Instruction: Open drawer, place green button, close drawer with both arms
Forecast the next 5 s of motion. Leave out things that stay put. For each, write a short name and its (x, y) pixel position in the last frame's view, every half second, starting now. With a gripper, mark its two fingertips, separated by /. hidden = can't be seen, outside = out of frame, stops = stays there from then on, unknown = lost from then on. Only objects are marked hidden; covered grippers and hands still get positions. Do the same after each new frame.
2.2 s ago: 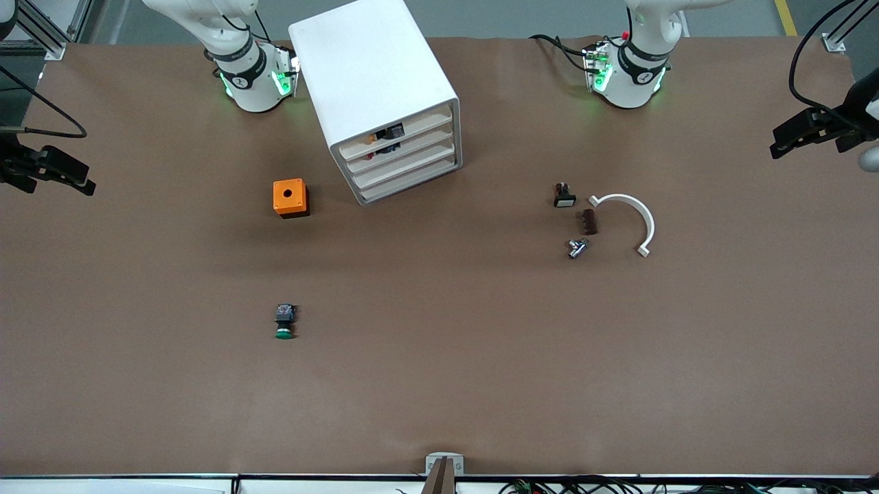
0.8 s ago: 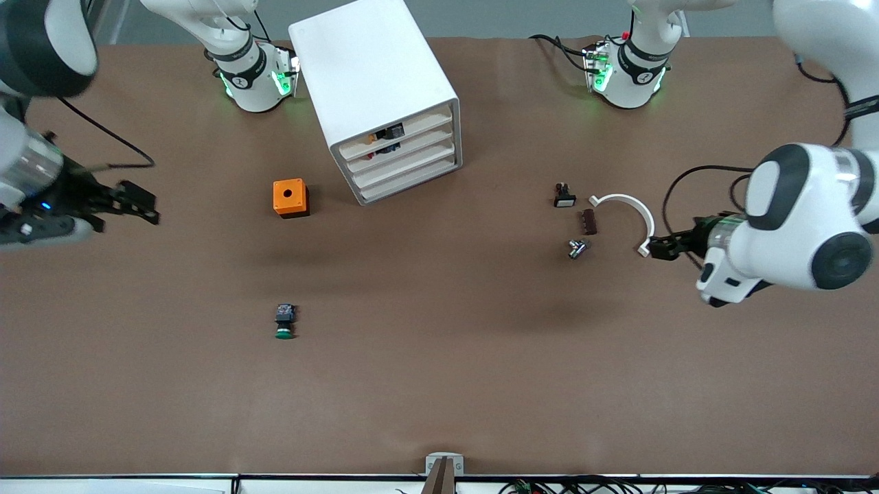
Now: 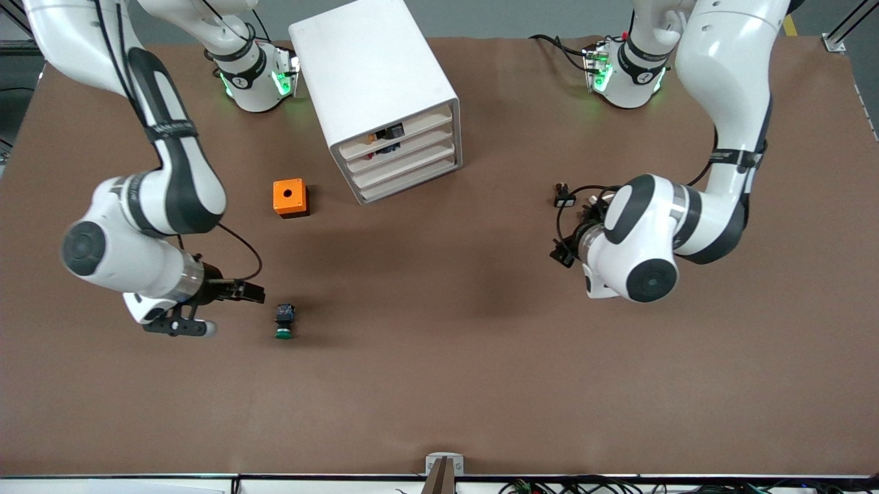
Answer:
green push button: (284, 321) (284, 321) (284, 321) (283, 321) (279, 322) (273, 318) (287, 289) (305, 264) (344, 250) (382, 237) (411, 227)
white drawer: (393, 140) (393, 140) (393, 140) (393, 140) (393, 140) (395, 145) (407, 171) (416, 192) stops
robot's left gripper: (557, 241)/(584, 209) (520, 238)/(535, 203) (478, 216)/(481, 183) (441, 195)/(438, 175) (421, 169)/(415, 155) (414, 162)/(413, 159) (432, 204)/(431, 201) (450, 238)/(447, 224) (529, 271)/(526, 240) (600, 273)/(609, 235) (617, 271)/(638, 234)
robot's right gripper: (224, 296)/(261, 298) (256, 303)/(292, 311) (268, 310)/(302, 318) (274, 313)/(291, 317) (274, 314)/(289, 318) (263, 313)/(278, 318) (261, 292)/(277, 299) (305, 244)/(319, 255) (364, 216)/(374, 229) (410, 199)/(419, 212) (411, 218)/(420, 234)

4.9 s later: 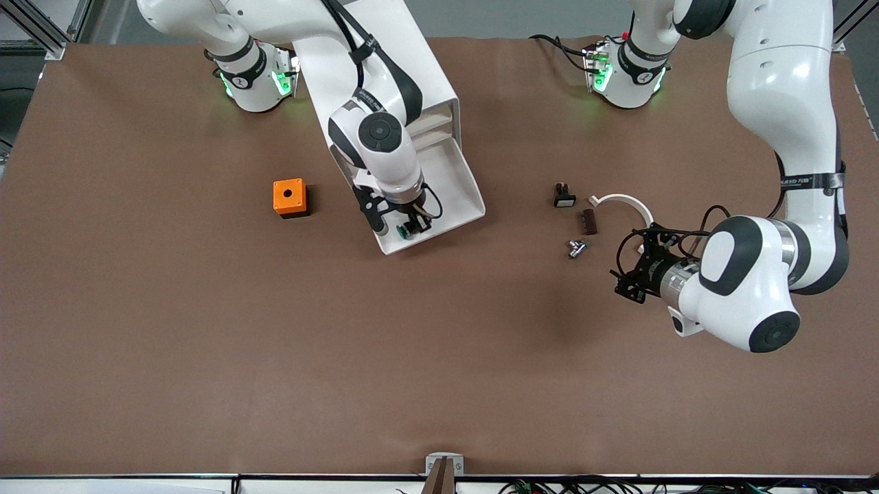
green push button: (411, 226) (411, 227) (412, 228) (412, 228) (410, 222) (404, 209) (392, 180) (385, 166) stops
white drawer: (416, 192) (416, 192) (416, 192) (416, 192) (414, 187) (408, 175) (398, 151) (393, 140) stops
robot's left gripper: (613, 270)/(633, 233) (618, 273)/(641, 236) (589, 271)/(620, 241) (516, 264)/(548, 242) (451, 246)/(485, 234) (427, 219)/(462, 214) (410, 190)/(444, 185) (401, 176)/(434, 171) (442, 228)/(478, 216) (565, 269)/(606, 249) (668, 250)/(712, 228)
robot's right gripper: (415, 214)/(423, 227) (383, 219)/(402, 251) (253, 250)/(286, 277) (133, 246)/(176, 257) (71, 205)/(119, 209) (69, 185)/(118, 188) (58, 185)/(111, 188) stops

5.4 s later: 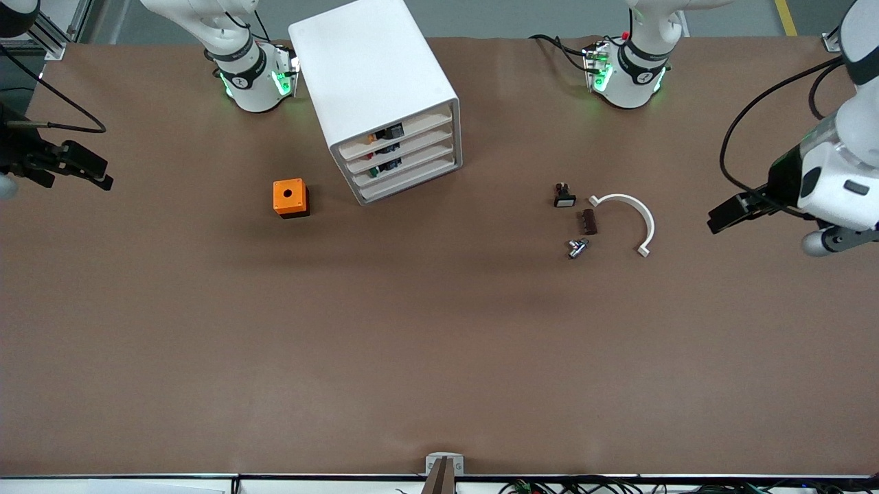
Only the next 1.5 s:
robot's left gripper: (713, 228)/(764, 211) (770, 189)/(831, 182) (761, 163)/(821, 160) (734, 154)/(793, 153)

